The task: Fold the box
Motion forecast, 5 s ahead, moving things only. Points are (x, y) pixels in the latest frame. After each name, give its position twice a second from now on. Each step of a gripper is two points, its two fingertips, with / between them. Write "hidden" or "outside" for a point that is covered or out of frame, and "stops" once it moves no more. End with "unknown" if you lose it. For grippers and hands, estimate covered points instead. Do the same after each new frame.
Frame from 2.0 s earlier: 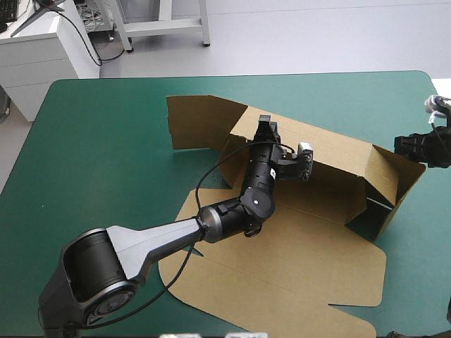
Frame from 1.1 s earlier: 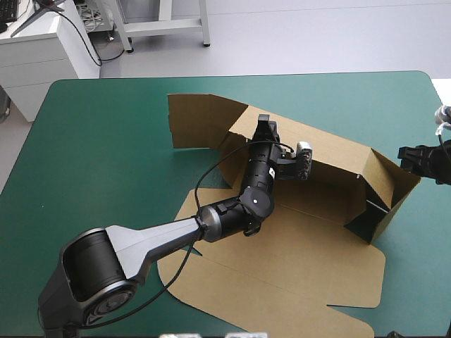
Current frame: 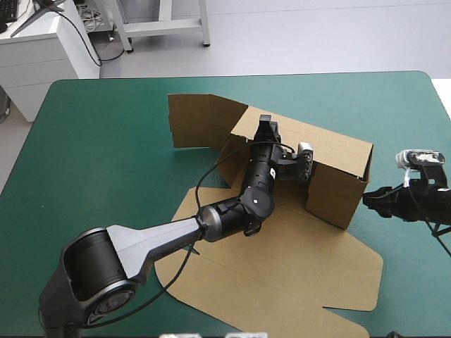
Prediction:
brown cardboard box: (275, 220) (275, 220) (275, 220) (275, 220) (275, 219) (279, 219) (283, 220) (282, 219) (278, 219) (283, 230) (282, 228)
left gripper: (268, 131)/(268, 148) (268, 131)/(268, 148) (268, 131)/(268, 148) (268, 131)/(267, 148) (267, 131)/(267, 147) (267, 131)/(267, 148) (267, 131)/(267, 148) (263, 132)/(263, 148) (263, 133)/(263, 149) (274, 126)/(274, 143) (224, 87)/(257, 92)
right gripper: (364, 195)/(364, 200) (359, 197)/(360, 202) (354, 199)/(356, 204) (347, 197)/(349, 202) (340, 184)/(341, 190) (346, 170)/(347, 176) (353, 168)/(354, 173) (349, 168)/(351, 174) (347, 168)/(348, 174) (341, 160)/(344, 165) (344, 151)/(348, 155)

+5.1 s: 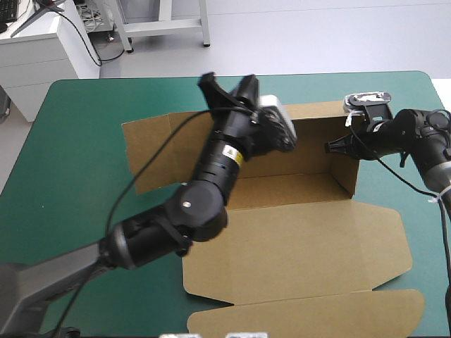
brown cardboard box: (282, 227) (282, 226) (281, 223) (277, 214) (276, 211) (274, 214) (283, 186) (290, 158) (266, 174) (242, 180) (232, 184)
left gripper: (209, 77)/(252, 78) (123, 101)/(147, 103) (72, 122)/(82, 124) (76, 134)/(84, 136) (61, 141)/(67, 143) (62, 149)/(68, 150) (62, 150)/(68, 152) (85, 137)/(90, 140) (116, 117)/(118, 122) (125, 111)/(125, 115) (137, 109)/(137, 114)
right gripper: (345, 149)/(350, 153) (332, 147)/(338, 149) (321, 145)/(327, 146) (319, 134)/(325, 134) (325, 123)/(332, 122) (317, 141)/(326, 139) (340, 127)/(348, 127) (369, 109)/(376, 112) (349, 123)/(355, 127) (320, 123)/(327, 127) (301, 123)/(308, 126)

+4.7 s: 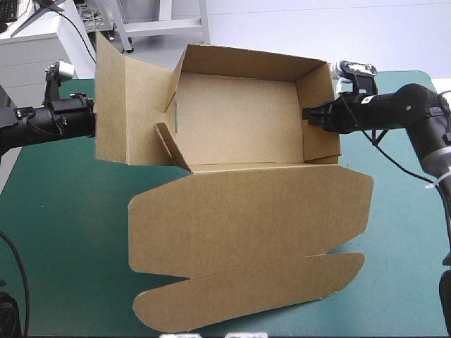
brown cardboard box: (233, 179) (231, 189) (215, 195) (219, 202) (211, 208) (199, 214) (190, 219) (199, 223) (208, 227) (232, 229) (241, 236)
left gripper: (133, 110)/(133, 114) (142, 109)/(142, 114) (143, 110)/(143, 116) (154, 117)/(154, 123) (149, 128)/(149, 134) (139, 138)/(138, 146) (130, 148)/(130, 155) (128, 156)/(133, 159) (127, 164)/(136, 163) (156, 162)/(165, 161) (174, 168)/(183, 169)
right gripper: (309, 122)/(317, 125) (293, 124)/(301, 127) (273, 125)/(281, 127) (270, 127)/(278, 130) (261, 133)/(268, 135) (249, 138)/(257, 141) (241, 144)/(249, 146) (249, 148)/(257, 150) (256, 153)/(265, 153) (285, 157)/(293, 157) (297, 171)/(304, 170)

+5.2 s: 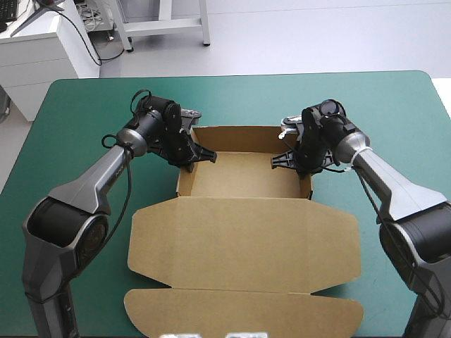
brown cardboard box: (245, 239) (249, 241) (248, 241) (248, 241) (248, 241) (247, 241) (256, 236) (307, 222) (394, 208) (393, 213) (396, 213)
left gripper: (182, 170)/(191, 172) (170, 162)/(207, 172) (159, 150)/(202, 162) (142, 123)/(176, 130) (122, 121)/(152, 126) (98, 196)/(124, 204) (79, 274)/(107, 281) (74, 284)/(103, 292) stops
right gripper: (302, 177)/(309, 175) (304, 178)/(316, 176) (302, 159)/(330, 157) (308, 131)/(339, 127) (303, 155)/(333, 152) (298, 173)/(318, 170) (307, 168)/(319, 165) (319, 158)/(327, 156) outside outside outside

